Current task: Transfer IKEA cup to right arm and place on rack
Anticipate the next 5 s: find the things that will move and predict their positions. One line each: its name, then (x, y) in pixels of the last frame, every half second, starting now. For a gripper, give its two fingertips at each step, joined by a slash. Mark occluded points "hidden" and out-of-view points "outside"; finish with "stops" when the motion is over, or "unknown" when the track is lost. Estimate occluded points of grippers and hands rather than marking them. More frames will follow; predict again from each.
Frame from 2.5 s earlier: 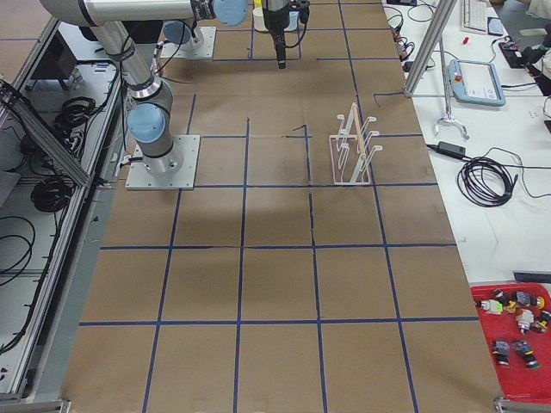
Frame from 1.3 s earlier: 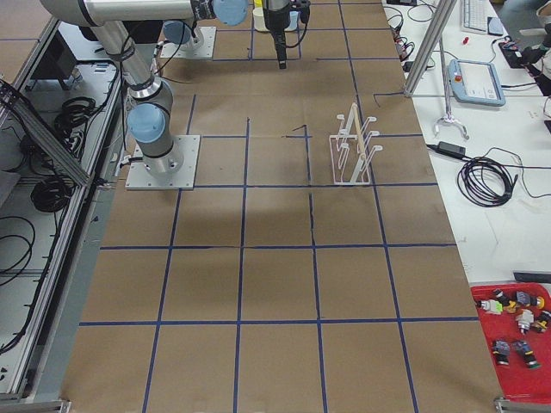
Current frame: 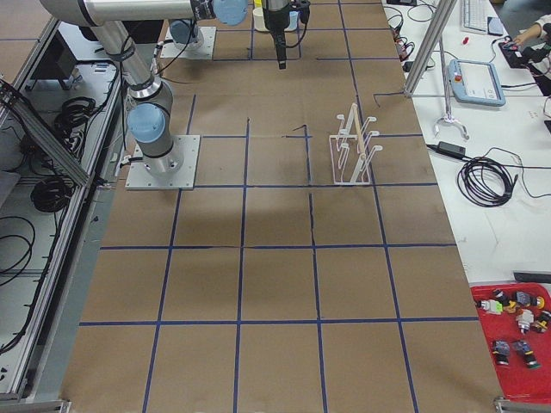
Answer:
robot's left gripper: outside outside outside/(292, 9) (291, 12)/(292, 21) (291, 15)/(292, 24) (292, 18)/(292, 21) (298, 10)/(298, 11) outside outside outside outside
robot's right gripper: (281, 53)/(283, 69) (281, 53)/(283, 68) (281, 52)/(283, 68) (280, 54)/(282, 69) (280, 54)/(281, 70) (280, 54)/(282, 69) (289, 47)/(288, 64) (299, 40)/(292, 62) (304, 35)/(295, 60) (308, 32)/(298, 56) (314, 33)/(304, 56)

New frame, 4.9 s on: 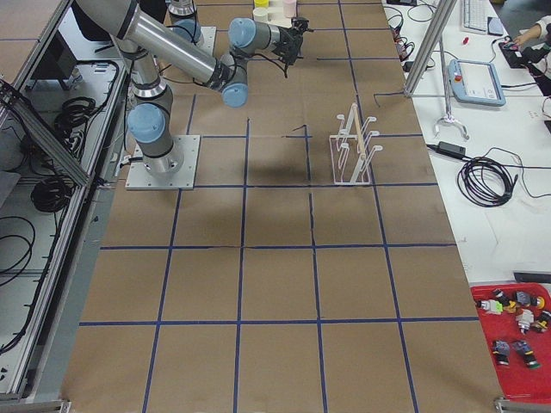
light blue cup: hidden hidden hidden (331, 27) (329, 31) (327, 35) (326, 36) (327, 36) (331, 38) (342, 41) (353, 44)
robot's left gripper: outside (331, 2)/(330, 3) (327, 20)/(327, 20) (324, 27)/(323, 27) (319, 32)/(319, 32) (319, 33)/(318, 33) (319, 33)/(318, 33) (319, 33)/(319, 33) (320, 33)/(319, 33) (325, 30)/(313, 31) (329, 21)/(312, 24)
robot's right gripper: (313, 33)/(304, 57) (314, 36)/(305, 59) (310, 34)/(300, 55) (316, 29)/(305, 50) (325, 25)/(314, 46) (333, 27)/(321, 47) (336, 29)/(324, 49) (336, 30)/(326, 48) (336, 31)/(327, 46) (337, 30)/(328, 45) (357, 32)/(353, 51)

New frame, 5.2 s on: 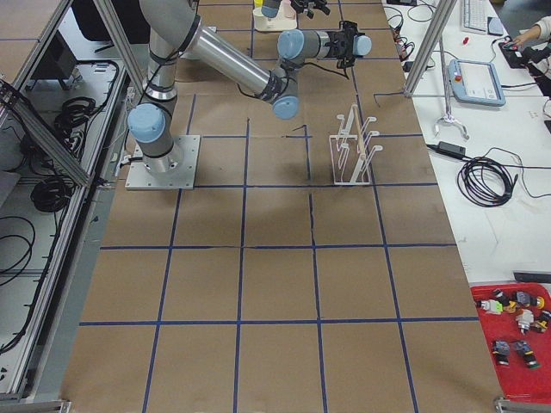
light blue cup: (358, 46) (375, 70) (392, 95) (384, 105) (376, 116) (371, 123) (370, 127) stops
robot's left gripper: (332, 11)/(317, 14) (342, 2)/(334, 5) outside/(350, 0) outside outside outside outside outside/(265, 6) (265, 9)/(265, 19) (264, 14)/(263, 24) (261, 15)/(260, 24)
robot's right gripper: (366, 38)/(366, 57) (387, 59)/(393, 74) (397, 85)/(403, 98) (388, 98)/(394, 111) (380, 108)/(384, 121) (377, 105)/(383, 123) (381, 86)/(387, 105) (368, 58)/(371, 81) (335, 50)/(330, 76) (321, 43)/(314, 69) (320, 42)/(313, 69)

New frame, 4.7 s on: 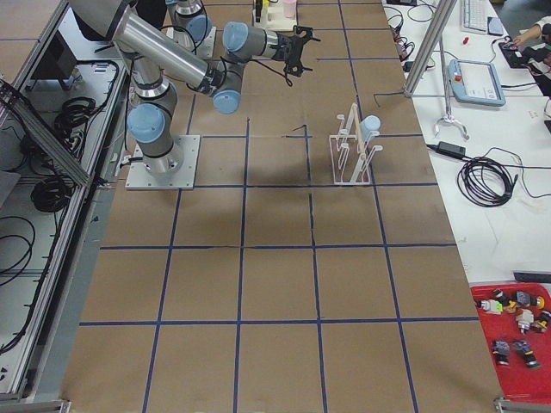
white cup: (261, 19) (261, 15) (261, 11) (261, 9) hidden hidden hidden (341, 12) (339, 16) (336, 23) (333, 28)
robot's left gripper: (262, 14)/(261, 24) (261, 17)/(260, 25) (264, 19)/(264, 19) (281, 1)/(281, 1) outside outside outside (337, 10)/(337, 10) (336, 27)/(336, 27) (334, 28)/(334, 28) (325, 34)/(325, 34)
robot's right gripper: (321, 43)/(313, 69) (320, 42)/(312, 68) (317, 37)/(311, 63) (315, 33)/(309, 60) stops

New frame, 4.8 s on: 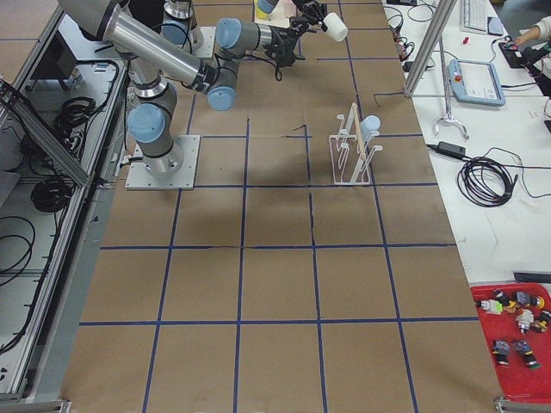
white cup: (334, 27) (332, 29) (330, 32) (329, 34) (329, 35) (329, 35) (329, 35) (328, 36) (328, 36) (328, 37) (339, 42)
robot's left gripper: (328, 31)/(327, 32) (324, 36)/(324, 36) (324, 37)/(324, 37) (324, 37)/(324, 37) (324, 37)/(324, 37) (324, 36)/(324, 37) (324, 36)/(324, 36) (324, 36)/(324, 36) (325, 36)/(324, 36) (329, 32)/(318, 36) (329, 23)/(314, 29)
robot's right gripper: (317, 34)/(306, 58) (317, 31)/(306, 54) (324, 32)/(313, 53) (330, 33)/(319, 53) (335, 32)/(323, 52) (338, 30)/(326, 50) (338, 29)/(326, 49) (337, 30)/(326, 48) (336, 31)/(327, 46) stops

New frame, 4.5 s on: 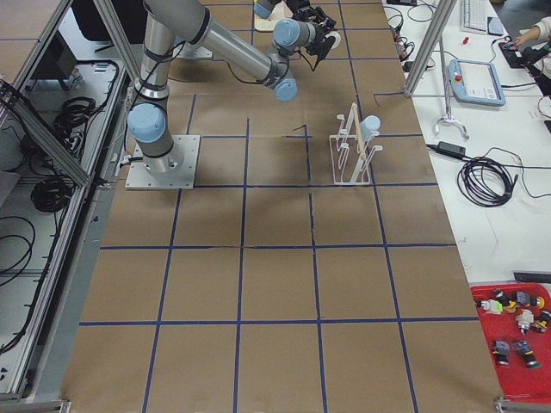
white cup: (328, 37) (339, 42) (350, 47) (363, 62) (380, 89) (396, 116) (394, 130) (389, 140) (383, 144) (378, 150) (374, 155)
robot's left gripper: (330, 31)/(318, 36) (329, 23)/(314, 29) (329, 17)/(317, 24) (339, 4)/(334, 12) outside outside outside outside outside/(303, 2) stops
robot's right gripper: (336, 31)/(327, 46) (339, 29)/(331, 44) (355, 37)/(349, 55) (373, 49)/(377, 67) (391, 81)/(400, 95) (397, 108)/(408, 120) (391, 121)/(402, 135) (388, 133)/(398, 146) (381, 135)/(391, 150) (380, 126)/(393, 145) (377, 98)/(391, 118)

